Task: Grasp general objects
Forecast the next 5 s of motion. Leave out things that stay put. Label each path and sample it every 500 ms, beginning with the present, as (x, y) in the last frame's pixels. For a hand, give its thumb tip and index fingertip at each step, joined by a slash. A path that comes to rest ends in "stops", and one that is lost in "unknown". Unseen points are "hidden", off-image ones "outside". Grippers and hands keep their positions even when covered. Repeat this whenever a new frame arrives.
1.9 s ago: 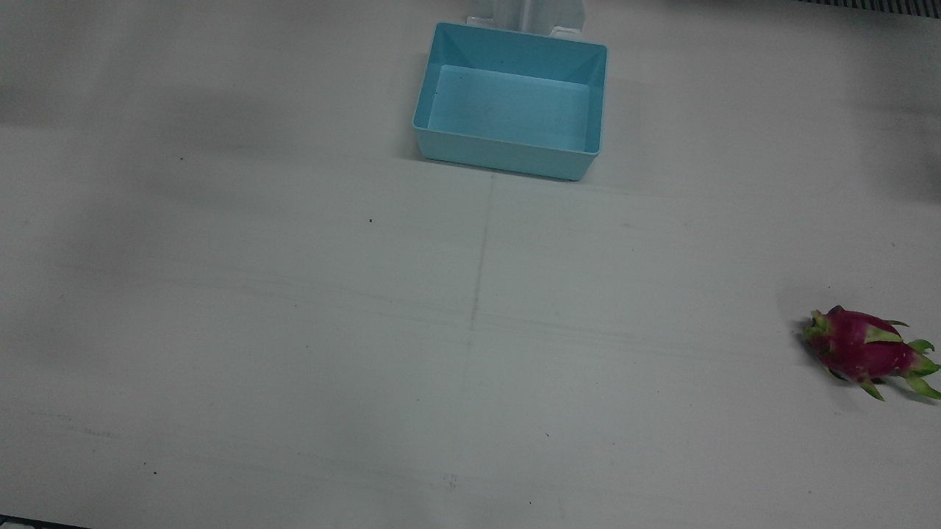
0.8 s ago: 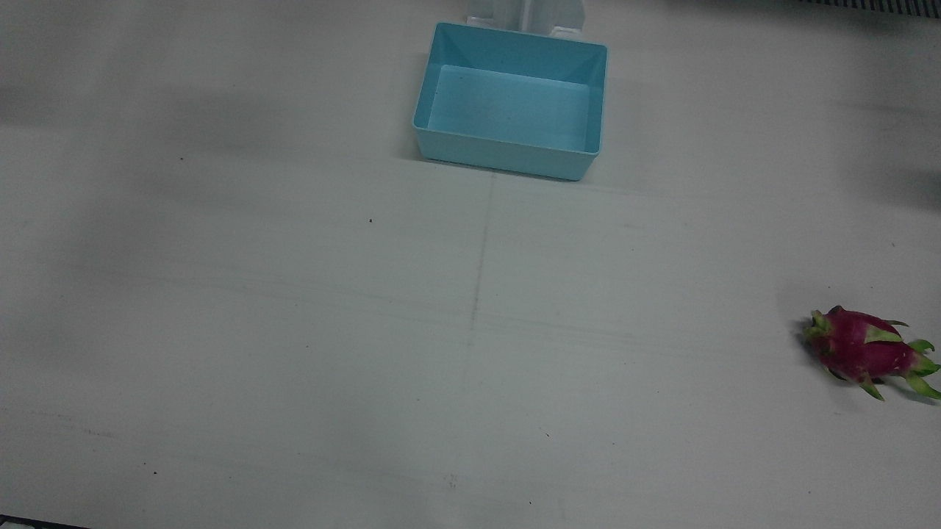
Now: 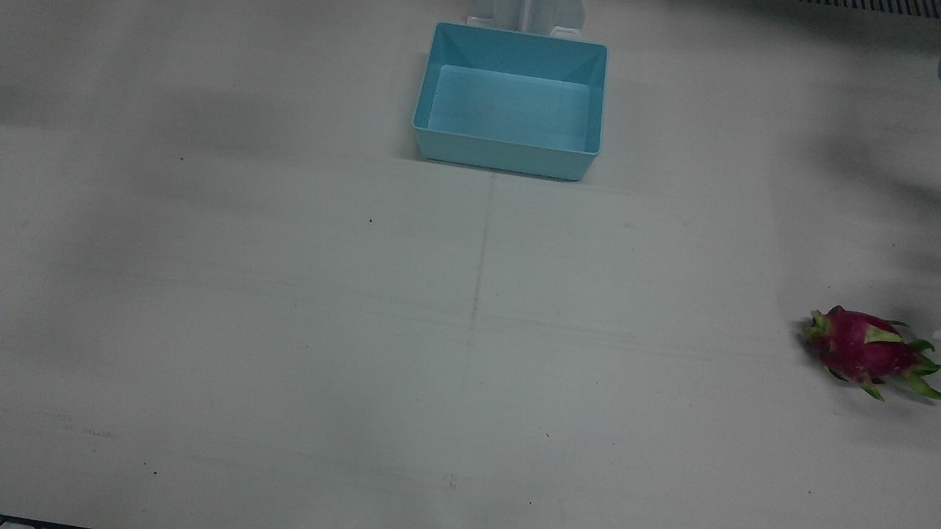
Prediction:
white five-fingered robot hand: outside (925, 291)/(897, 331) (921, 315)/(880, 337) (906, 321)/(861, 344) (890, 324)/(843, 351) (882, 324)/(835, 352) (877, 323)/(829, 352) (872, 323)/(823, 354) (871, 323)/(821, 354) (863, 320)/(812, 354) (856, 317)/(804, 353)

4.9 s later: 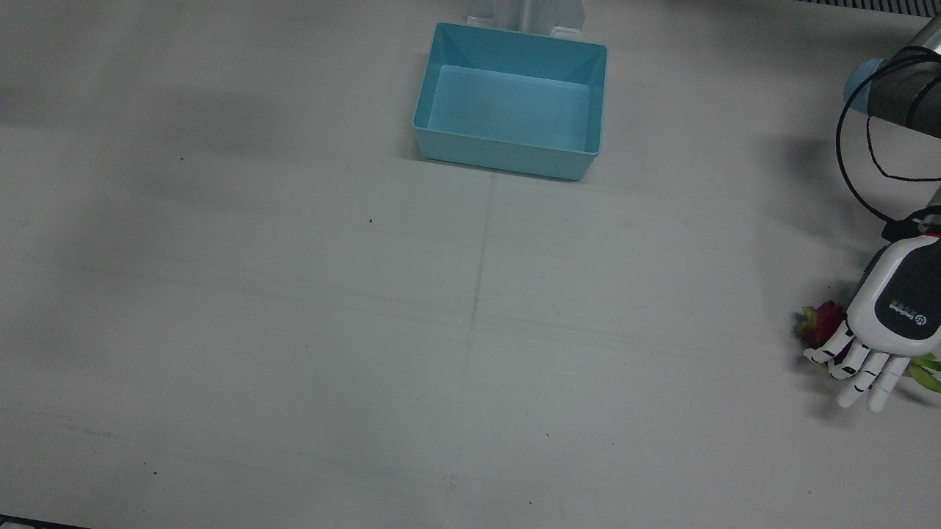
pink dragon fruit: (859, 341) (859, 338) (860, 334) (860, 331) (858, 321) (853, 299) (845, 267) (751, 189) (651, 109) (551, 29) (530, 17)
white five-fingered robot hand: (856, 317)/(804, 354) (856, 315)/(805, 349) (856, 313)/(806, 344) (856, 310)/(807, 340) (853, 301)/(802, 329) (850, 281)/(798, 301) (849, 253)/(796, 260) (753, 176)/(702, 178) (651, 95)/(601, 93) (548, 14)/(501, 8) (527, 3)/(479, 0)

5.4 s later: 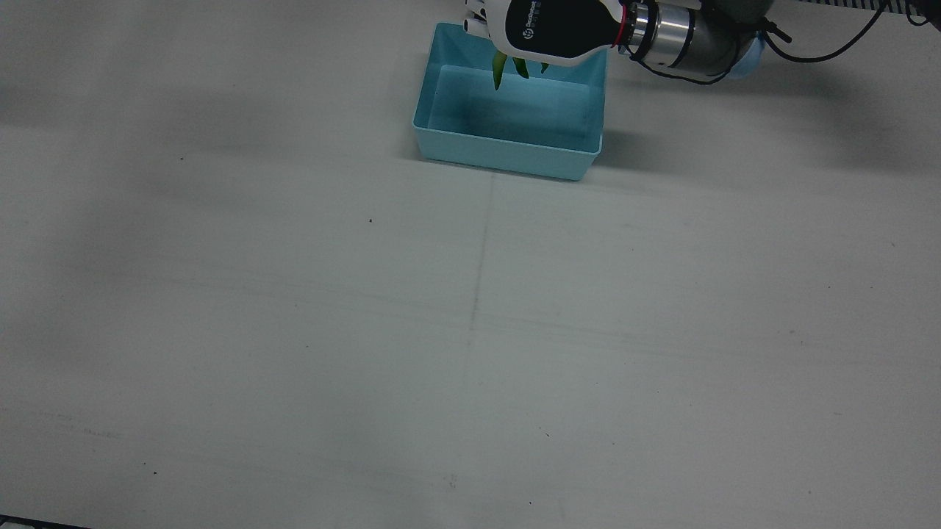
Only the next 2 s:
pink dragon fruit: (520, 15) (541, 16) (563, 17) (534, 48) (499, 81)
white five-fingered robot hand: (518, 1)/(469, 0) (536, 1)/(482, 0) (554, 0)/(494, 0) (572, 5)/(519, 0) (589, 11)/(546, 0)

